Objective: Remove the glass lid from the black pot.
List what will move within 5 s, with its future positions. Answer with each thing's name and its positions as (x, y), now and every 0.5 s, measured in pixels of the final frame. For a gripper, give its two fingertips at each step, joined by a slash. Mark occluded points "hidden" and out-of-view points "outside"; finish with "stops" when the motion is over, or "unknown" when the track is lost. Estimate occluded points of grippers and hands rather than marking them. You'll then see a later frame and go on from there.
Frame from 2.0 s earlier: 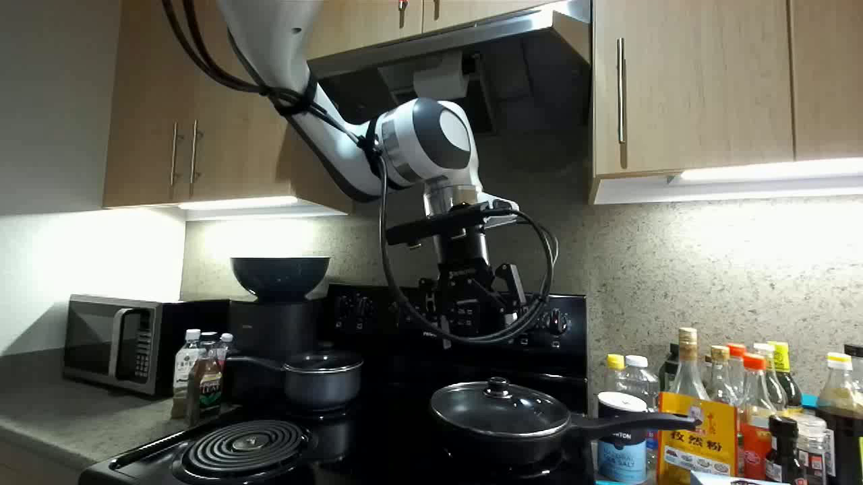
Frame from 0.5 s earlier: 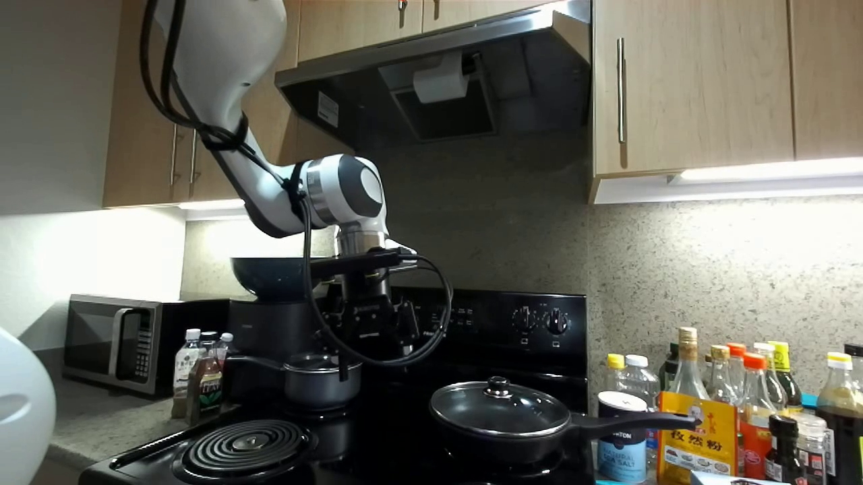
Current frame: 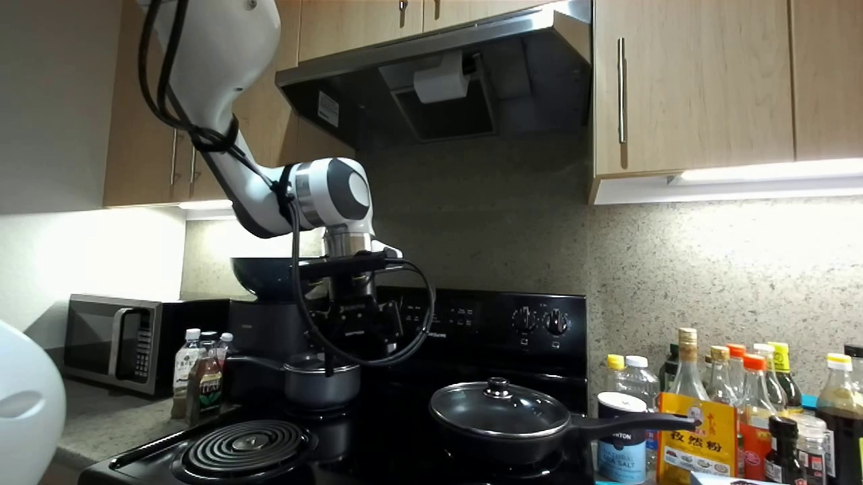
gripper: (388, 368)/(335, 375) (320, 356)/(272, 359) (323, 356)/(275, 359) (309, 344)/(267, 347) (310, 344)/(270, 348) (309, 334)/(270, 338) (312, 327)/(275, 331) (316, 328)/(280, 333) (332, 334)/(298, 339) (337, 343)/(309, 347) (336, 344)/(320, 347)

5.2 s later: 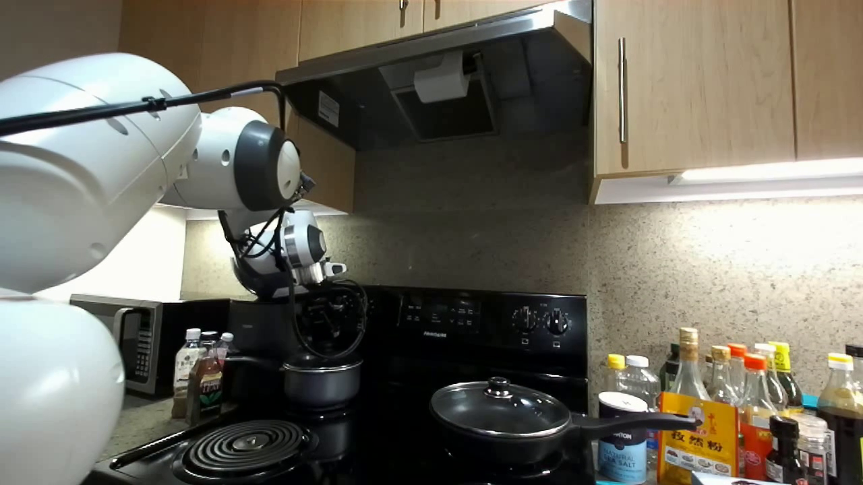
small glass pot lid: (324, 361) (322, 353) (321, 329) (328, 309) (330, 312) (354, 323) (369, 332) (376, 340) (386, 368) (390, 391) (383, 403)
gripper: (336, 344)/(320, 346) (334, 336)/(318, 338) (333, 309)/(318, 311) (342, 291)/(327, 293) (342, 294)/(327, 295) (365, 308)/(350, 310) (388, 316)/(374, 319) (388, 321)/(374, 323) (402, 353)/(387, 355) (404, 367)/(389, 369) (398, 382)/(382, 384)

